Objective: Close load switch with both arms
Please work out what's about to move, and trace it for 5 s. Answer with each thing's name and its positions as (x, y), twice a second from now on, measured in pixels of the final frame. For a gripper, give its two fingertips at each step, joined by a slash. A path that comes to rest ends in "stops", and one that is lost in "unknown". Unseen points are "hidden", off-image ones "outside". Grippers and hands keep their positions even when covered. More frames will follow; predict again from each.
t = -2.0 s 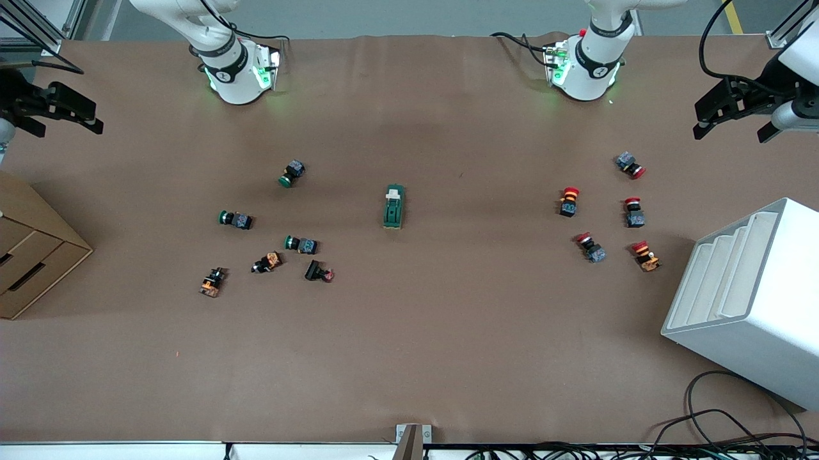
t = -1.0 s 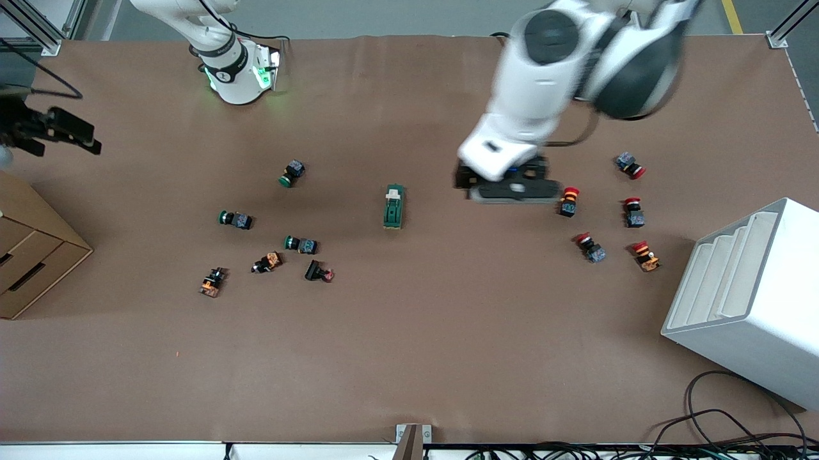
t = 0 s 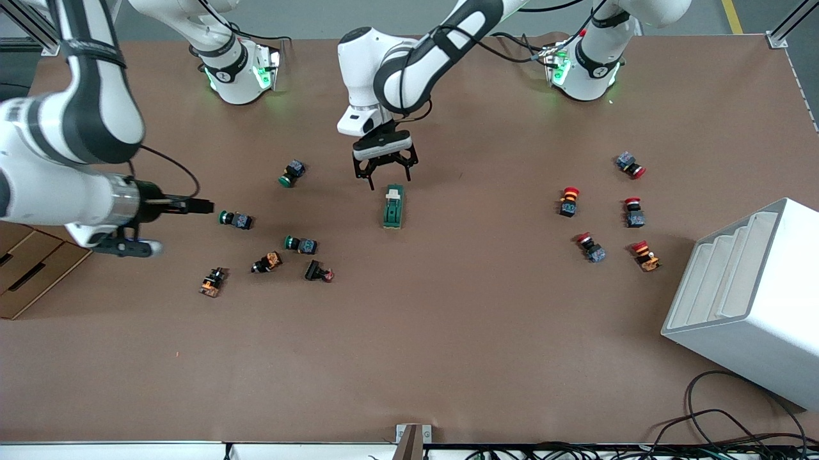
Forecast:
white load switch lever: (393, 195) (393, 195) (393, 195) (393, 195) (393, 195) (393, 195) (393, 195) hidden hidden hidden (392, 221)
robot's right gripper: (177, 205)/(212, 207) (237, 199)/(269, 207) (309, 185)/(339, 195) (365, 178)/(391, 189) (384, 179)/(407, 192) (393, 184)/(415, 198) (398, 190)/(419, 205) (391, 212)/(410, 228) (392, 217)/(411, 234) (394, 223)/(413, 240) (355, 240)/(381, 255)

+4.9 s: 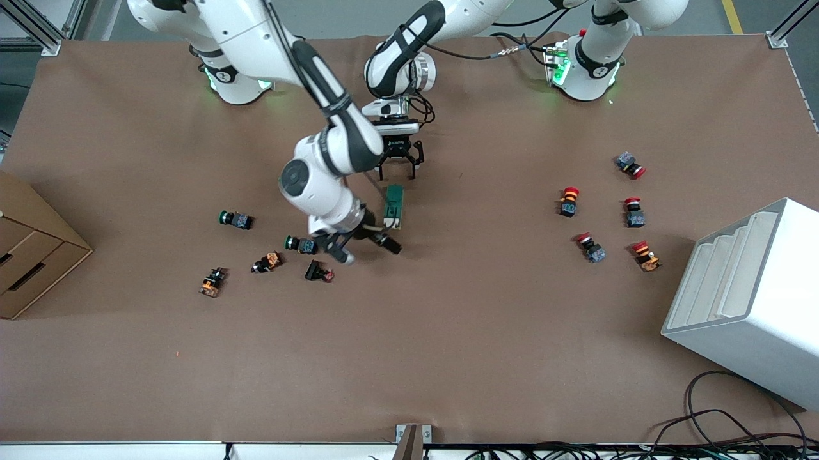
robot's left gripper: (383, 180)/(413, 178) (377, 180)/(408, 178) (372, 184)/(406, 177) (396, 216)/(434, 202) (474, 245)/(517, 227) (576, 248)/(628, 239) (671, 201)/(727, 198) (707, 155)/(766, 156) (705, 141)/(763, 144) (703, 141)/(761, 144) (683, 139)/(741, 144)
robot's right gripper: (373, 235)/(396, 251) (285, 243)/(318, 252) (190, 235)/(228, 236) (97, 212)/(143, 213) (75, 208)/(120, 210) (52, 218)/(96, 221) (47, 213)/(95, 215) (38, 202)/(89, 203) (36, 190)/(88, 189) (55, 179)/(107, 175) (52, 152)/(106, 147)

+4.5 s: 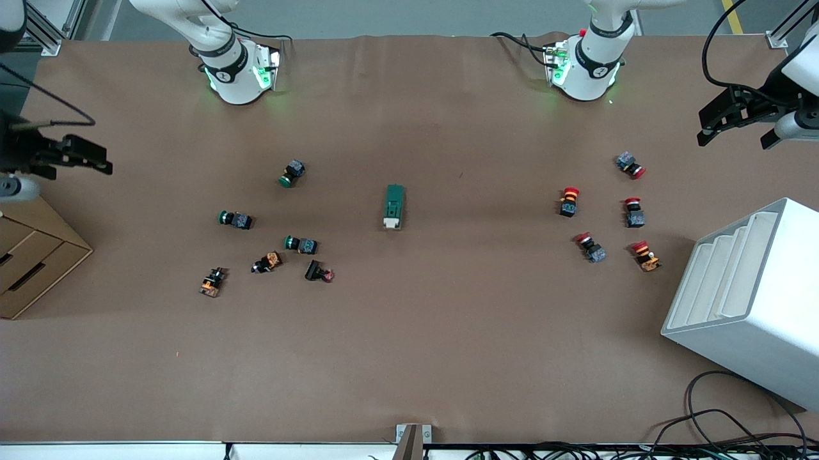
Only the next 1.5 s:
robot's left gripper: (702, 141)/(761, 144) (680, 139)/(739, 144) stops
robot's right gripper: (57, 176)/(109, 171) (51, 151)/(105, 145) (43, 131)/(99, 126) (43, 128)/(99, 123)

